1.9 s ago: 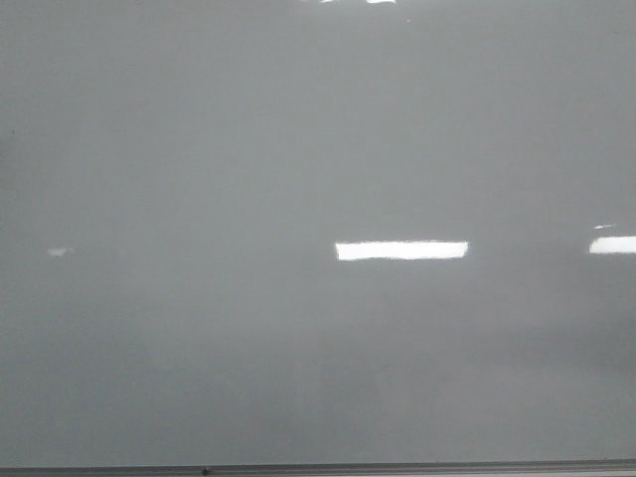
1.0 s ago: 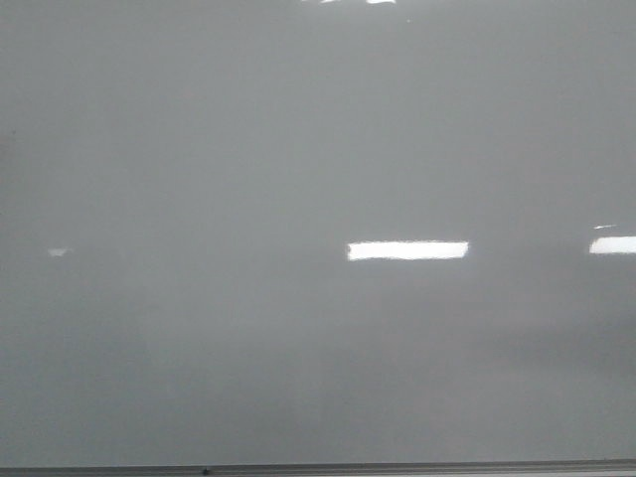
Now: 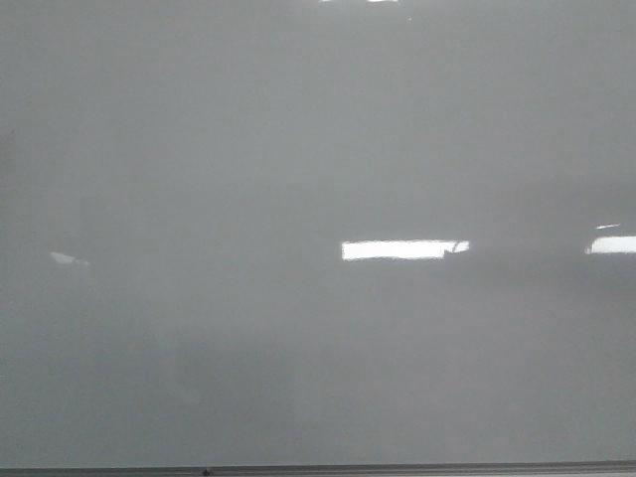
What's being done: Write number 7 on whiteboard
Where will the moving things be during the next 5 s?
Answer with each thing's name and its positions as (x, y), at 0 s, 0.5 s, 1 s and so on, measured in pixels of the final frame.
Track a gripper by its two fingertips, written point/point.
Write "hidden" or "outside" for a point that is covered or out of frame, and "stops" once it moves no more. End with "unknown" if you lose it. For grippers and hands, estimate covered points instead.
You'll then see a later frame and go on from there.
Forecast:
whiteboard marker with taped red piece: hidden hidden hidden hidden hidden hidden hidden (102, 70) (90, 49) (85, 32) (77, 33)
left gripper: outside outside outside outside outside outside outside (78, 169)/(26, 105) (79, 166)/(16, 72) (91, 148)/(18, 37) (98, 147)/(15, 45)
right gripper: outside outside outside outside outside outside outside (601, 80)/(562, 26) (435, 37)/(411, 11) (228, 23)/(181, 3) (175, 33)/(111, 3)

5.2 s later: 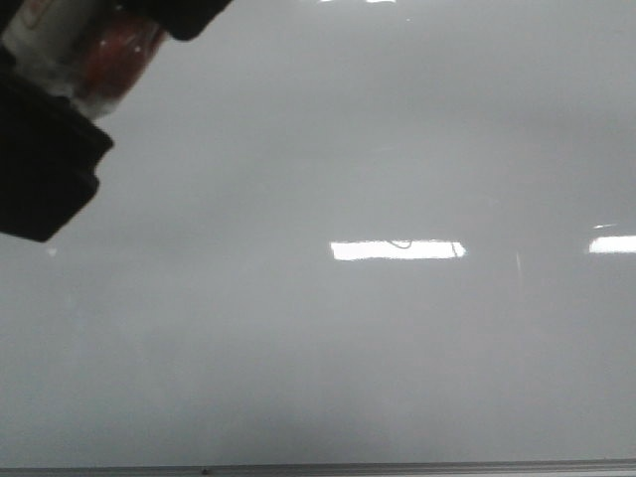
whiteboard marker with taped red piece: (70, 35) (208, 8) (235, 89) (262, 168) (292, 243) (290, 287) (174, 223) (75, 174) (49, 174) (48, 174) hidden
left gripper: (96, 154)/(8, 58) outside outside outside outside outside outside (6, 256)/(8, 182) (18, 271)/(0, 214) (20, 268)/(0, 214) outside
right gripper: (184, 32)/(124, 2) outside (249, 118)/(234, 94) (276, 179)/(259, 156) (309, 253)/(289, 230) (317, 299)/(288, 272) (241, 245)/(175, 200) (171, 205)/(74, 144) (125, 192)/(30, 141) (99, 172)/(18, 139) outside

